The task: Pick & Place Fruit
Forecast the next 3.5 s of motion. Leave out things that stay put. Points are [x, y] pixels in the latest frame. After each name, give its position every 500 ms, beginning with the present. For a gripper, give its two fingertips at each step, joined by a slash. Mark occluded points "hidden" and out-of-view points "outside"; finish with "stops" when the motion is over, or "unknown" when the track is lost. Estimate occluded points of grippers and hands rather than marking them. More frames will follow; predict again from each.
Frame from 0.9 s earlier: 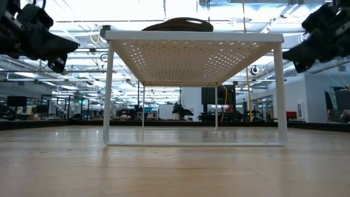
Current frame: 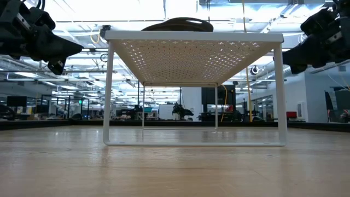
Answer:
robot's right gripper: [275, 64]/[275, 64] [272, 53]/[272, 53] stops

